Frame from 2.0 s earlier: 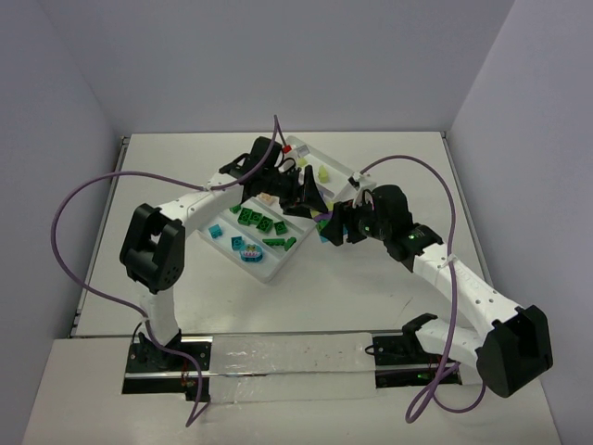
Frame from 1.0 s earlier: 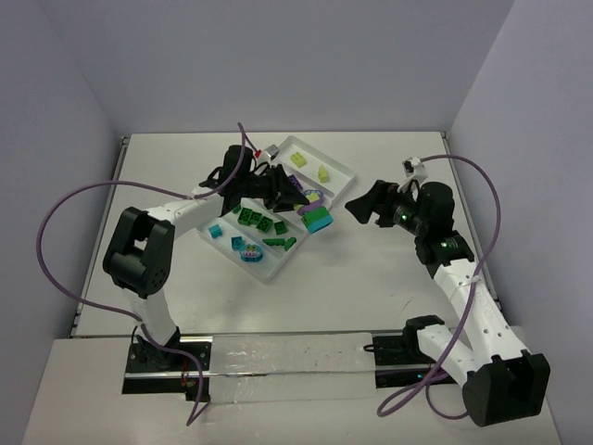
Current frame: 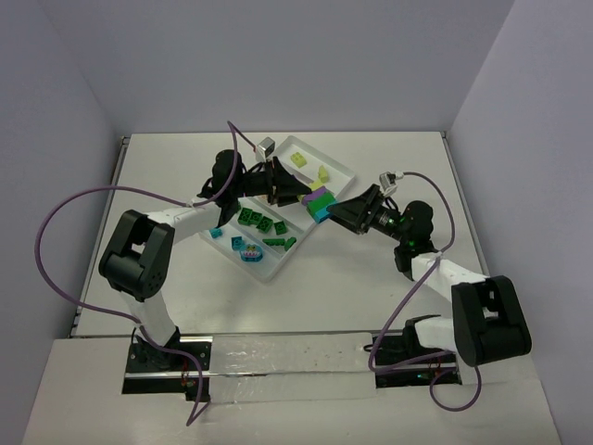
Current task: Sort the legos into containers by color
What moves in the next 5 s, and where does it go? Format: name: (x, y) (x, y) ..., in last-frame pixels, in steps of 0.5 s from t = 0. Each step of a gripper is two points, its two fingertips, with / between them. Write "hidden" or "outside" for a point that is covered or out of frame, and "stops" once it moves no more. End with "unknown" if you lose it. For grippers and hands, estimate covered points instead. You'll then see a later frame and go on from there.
small lime lego: (301, 197) (301, 197) (297, 194) (284, 187) (291, 167) (300, 148) (306, 160) (309, 173) stops
lime square lego: (316, 186) (316, 185) (322, 192) (340, 201) (355, 205) (369, 210) (371, 210) (360, 213) (338, 219) (326, 224) (320, 228)
purple curved lego: (314, 195) (314, 194) (319, 200) (338, 208) (353, 213) (366, 218) (368, 219) (358, 222) (337, 229) (324, 235) (318, 239)
green square lego: (314, 206) (313, 205) (317, 212) (335, 220) (349, 225) (362, 230) (363, 231) (354, 234) (336, 242) (325, 248) (320, 252)
small green lego: (326, 197) (325, 197) (328, 205) (345, 214) hidden hidden hidden hidden (343, 234) (336, 237) (331, 240)
flat green lego plate: (322, 207) (322, 206) (325, 213) (343, 222) (356, 227) (368, 231) (370, 232) (361, 235) (344, 242) (333, 248) (329, 251)
teal rectangular lego: (326, 212) (325, 212) (328, 220) (345, 227) (359, 232) (371, 236) (372, 237) (364, 241) (347, 248) (337, 254) (332, 257)
robot's left gripper: (309, 195)/(311, 190) (310, 195)/(311, 190) (297, 187)/(299, 182) (288, 183)/(290, 178) (290, 160)/(296, 156) (303, 148)/(309, 144) (304, 158)/(314, 150) (305, 163)/(317, 153) (302, 179)/(314, 181) (310, 222)/(313, 228) (319, 230)/(319, 235)
robot's right gripper: (327, 207)/(330, 214) (320, 199)/(320, 204) (325, 210)/(324, 214) (340, 217)/(345, 221) (362, 221)/(370, 225) (365, 225)/(374, 229) (366, 226)/(375, 229) (364, 225)/(373, 229) (340, 235)/(344, 234) (329, 246)/(331, 242) (325, 247)/(327, 243)

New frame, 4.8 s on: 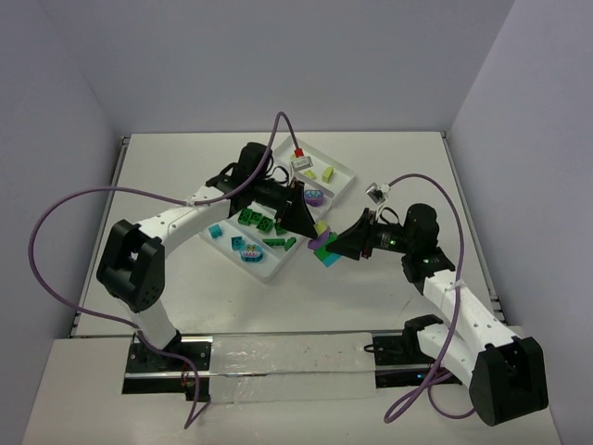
lime square lego: (321, 227) (320, 228) (318, 215) (320, 187) (323, 179) (311, 185) (308, 180) (306, 174) (298, 179) (290, 182) (285, 182)
purple curved lego: (319, 238) (318, 240) (317, 226) (319, 198) (322, 192) (314, 196) (309, 190) (305, 184) (302, 191) (298, 197) (290, 204)
green square lego: (321, 251) (320, 253) (325, 247) (341, 237) (358, 239) (368, 244) stops
small green lego: (332, 239) (331, 240) (336, 236) (349, 229) (362, 233) (370, 239) stops
flat green lego plate: (329, 250) (328, 252) (333, 247) (347, 239) (361, 242) (368, 248) stops
teal rectangular lego: (333, 257) (332, 258) (336, 253) (350, 245) (363, 247) (367, 254) stops
robot's left gripper: (317, 229)/(318, 235) (321, 232)/(320, 235) (320, 227)/(320, 230) (325, 182)/(327, 182) (319, 186)/(323, 184) (307, 190)/(312, 188) (305, 184)/(310, 181) (302, 181)/(308, 178) (298, 180)/(304, 177) (292, 181)/(298, 179) (288, 182)/(295, 179)
robot's right gripper: (326, 246)/(328, 242) (325, 248)/(327, 244) (325, 244)/(329, 240) (346, 228)/(354, 229) (360, 241)/(372, 245) (342, 215)/(361, 218) (310, 203)/(327, 201) (302, 196)/(316, 198) (304, 197)/(304, 197) (299, 195)/(312, 197) (299, 194)/(312, 195)

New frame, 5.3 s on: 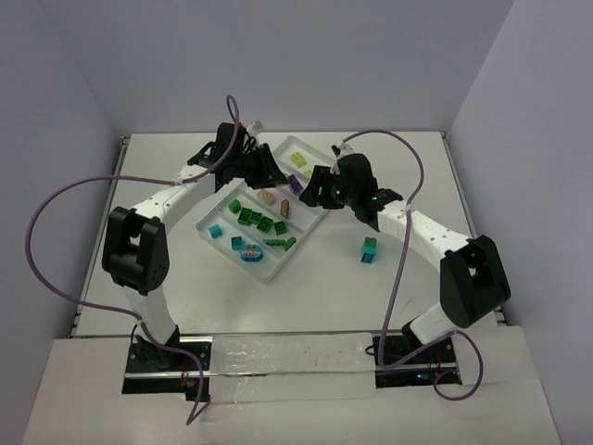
lime square lego: (282, 182) (291, 160) (305, 156) (319, 162) (321, 166) stops
purple curved lego: (285, 209) (285, 209) (285, 209) (285, 209) (285, 209) (285, 209) (285, 210) (281, 197) (276, 182) (277, 176) (280, 177)
robot's left gripper: (279, 184)/(287, 181) (288, 159)/(295, 156) (300, 153)/(306, 150) (299, 157)/(312, 151) (294, 182)/(310, 181) (279, 207)/(296, 206) (281, 209)/(289, 209) (283, 192)/(288, 192) (277, 170)/(282, 169) (267, 169)/(286, 167) (270, 171)/(291, 169)
robot's right gripper: (300, 197)/(317, 198) (317, 210)/(334, 212) (325, 218)/(343, 220) (326, 220)/(344, 221) (327, 225)/(345, 227) (328, 223)/(345, 224) (329, 223)/(344, 224) (329, 224)/(343, 225) (330, 225)/(346, 226) (349, 223)/(378, 228) (358, 242)/(386, 249)

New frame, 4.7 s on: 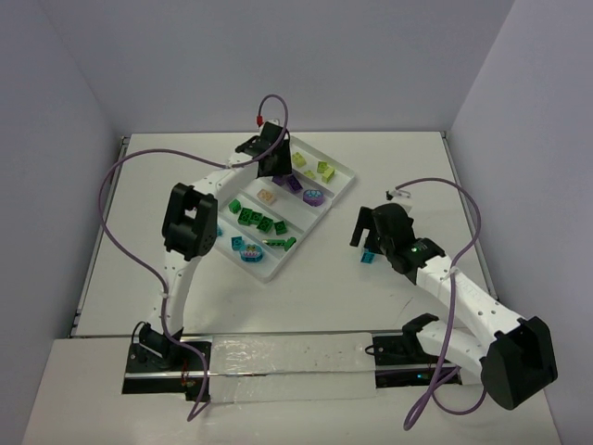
green square lego: hidden hidden hidden (312, 229) (309, 232) (304, 242) (303, 247) (301, 243) (296, 235) (270, 209) (246, 203)
small green lego: hidden hidden hidden (325, 224) (321, 227) (316, 235) (315, 239) (318, 235) (323, 229) (331, 227) (334, 229)
flat green lego plate: (369, 249) hidden hidden (321, 233) (317, 236) (313, 244) (312, 249) (315, 244) (320, 237) (327, 235) (330, 236)
teal rectangular lego: (368, 255) (368, 255) (349, 248) (330, 241) (318, 242) (315, 250) (315, 254) (318, 250) (322, 243) (329, 241) (332, 243)
robot's left gripper: (267, 173)/(286, 171) (275, 165)/(296, 162) (278, 181)/(298, 179) (266, 206)/(282, 205) (296, 232)/(300, 234) (305, 233)/(305, 234) (309, 242)/(308, 243) (309, 245)/(309, 246) (303, 230)/(304, 230) (274, 207)/(279, 203) (243, 202)/(251, 197)
robot's right gripper: (355, 234)/(384, 241) (360, 247)/(382, 253) (355, 241)/(366, 243) (325, 235)/(332, 232) (322, 233)/(325, 232) (321, 242)/(322, 239) (321, 244)/(322, 241) (321, 245)/(322, 242) (327, 234)/(330, 233) (334, 233)/(339, 233) (335, 234)/(341, 234)

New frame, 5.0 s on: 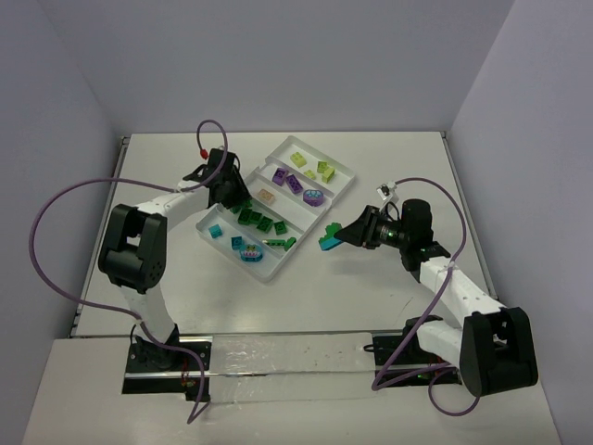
small green lego: (334, 229) (334, 229) (334, 229) (330, 232) (326, 237) (322, 237) (322, 227) (322, 217) (322, 214) (322, 213) (308, 203)
flat green lego plate: (330, 236) (330, 236) (330, 236) (326, 241) (321, 246) (318, 247) (320, 236) (322, 226) (322, 225) (322, 224) (328, 228)
teal rectangular lego: (332, 243) (332, 243) (332, 243) (328, 247) (324, 252) (321, 253) (325, 240) (328, 229) (328, 227) (327, 226) (334, 230)
robot's left gripper: (242, 202)/(250, 197) (230, 205)/(251, 195) (259, 192)/(281, 187) (297, 214)/(306, 217) (313, 235)/(316, 239) (322, 245)/(322, 246) (322, 237)/(323, 238) (324, 223)/(324, 221) (324, 221)/(324, 219) (323, 219)/(322, 217) (307, 208)/(307, 206)
robot's right gripper: (335, 234)/(341, 234) (335, 234)/(341, 235) (336, 234)/(341, 234) (333, 238)/(337, 237) (327, 246)/(329, 244) (326, 247)/(328, 245) (324, 240)/(335, 234) (323, 238)/(332, 234) (318, 235)/(321, 233) (318, 233)/(321, 232) (325, 238)/(329, 236)

